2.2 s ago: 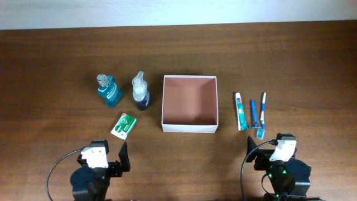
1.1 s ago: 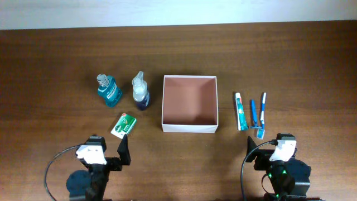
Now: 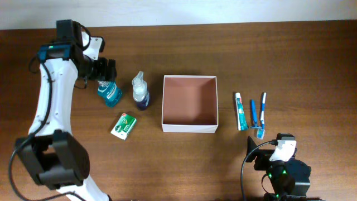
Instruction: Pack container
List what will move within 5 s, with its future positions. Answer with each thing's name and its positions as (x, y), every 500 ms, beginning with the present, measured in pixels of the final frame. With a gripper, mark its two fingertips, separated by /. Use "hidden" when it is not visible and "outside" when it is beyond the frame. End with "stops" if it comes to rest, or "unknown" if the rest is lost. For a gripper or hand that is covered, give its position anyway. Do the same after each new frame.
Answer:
teal mouthwash bottle: (109, 91) (109, 91) (128, 75) (156, 72) (199, 88) (205, 90) stops
clear pump bottle with blue liquid: (141, 92) (141, 92) (141, 92) (141, 92) (141, 92) (141, 92) (141, 92) (138, 93) (136, 95) (159, 77) (186, 84)
robot's left gripper: (90, 73)/(115, 74) (99, 82)/(113, 84) (97, 70)/(106, 71) (166, 62)/(175, 69) (203, 82)/(211, 89) (191, 69)/(212, 87) (121, 63)/(149, 70) (130, 88)/(147, 91) (131, 90)/(142, 92) (163, 74)/(176, 79) (180, 83)/(191, 87)

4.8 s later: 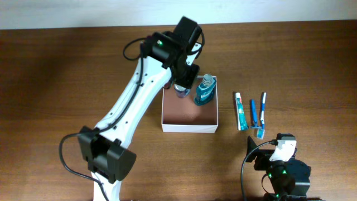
clear pump bottle with blue liquid: (182, 83) (191, 86) stops
green and white soap box: hidden hidden hidden (124, 126) (126, 127) (131, 106) (159, 95) (175, 97) (177, 100) stops
robot's left gripper: (179, 77)/(191, 82) (176, 80)/(197, 87) (125, 64)/(155, 66) (112, 103)/(139, 106) (118, 126)/(138, 130) (124, 114)/(136, 115) (163, 85)/(176, 87) (161, 90)/(186, 92) (120, 83)/(155, 87) (77, 105)/(121, 107) (72, 108)/(117, 111)
robot's right gripper: (249, 138)/(276, 138) (249, 138)/(276, 138) (249, 138)/(276, 138) (249, 138)/(276, 138) (249, 138)/(276, 138) (249, 138)/(276, 138) (249, 138)/(276, 138) (249, 138)/(276, 138) (249, 138)/(276, 138) (249, 138)/(276, 138) (242, 134)/(266, 131)

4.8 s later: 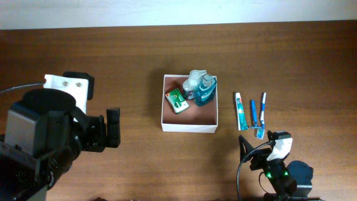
toothpaste tube: (240, 112) (240, 112) (240, 112) (240, 112) (240, 112) (245, 98) (217, 96) (192, 100) (197, 108) stops
robot's right gripper: (241, 137)/(266, 133) (250, 111)/(277, 113) (232, 107)/(253, 109) (232, 113)/(242, 114) (235, 112)/(241, 112) (242, 100)/(243, 100) (219, 92)/(219, 91) (190, 100)/(191, 99) (193, 105)/(210, 88) (253, 79)/(280, 81) (247, 107)/(257, 108)

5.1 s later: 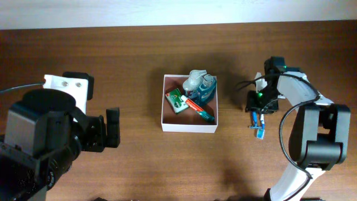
blue disposable razor: (254, 114) (254, 107) (224, 101) (189, 112) hidden hidden hidden hidden hidden hidden hidden
robot's right gripper: (246, 112)/(256, 113) (251, 119)/(251, 119) (222, 100)/(223, 100) (191, 103)/(191, 103) (195, 105)/(211, 83) (259, 81)/(278, 85) (253, 109)/(267, 114) (259, 118)/(262, 119) (259, 82)/(267, 83) (260, 103)/(278, 108) (256, 118)/(266, 121)

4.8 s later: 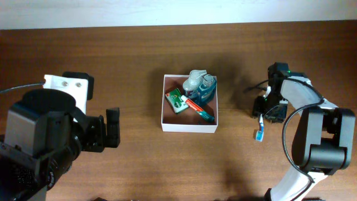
blue and white toothbrush: (261, 118) (265, 109) (268, 100) (221, 95) (188, 109) (189, 118) stops
robot's right gripper: (255, 118)/(270, 121) (260, 121)/(261, 121) (267, 99)/(267, 99) (202, 101)/(202, 100) (188, 113)/(190, 102) (182, 120)/(192, 94) (184, 115)/(206, 82) (279, 104)/(325, 86) (257, 139)/(292, 129) (242, 146)/(269, 138) (238, 149)/(265, 141)

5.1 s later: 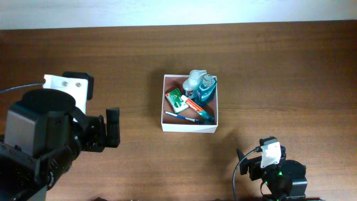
robot's left gripper: (72, 108)/(117, 111) (72, 108)/(117, 111) (72, 108)/(117, 111) (63, 106)/(110, 109) (43, 128)/(84, 117) (91, 143)/(120, 140) (96, 147)/(123, 144) stops

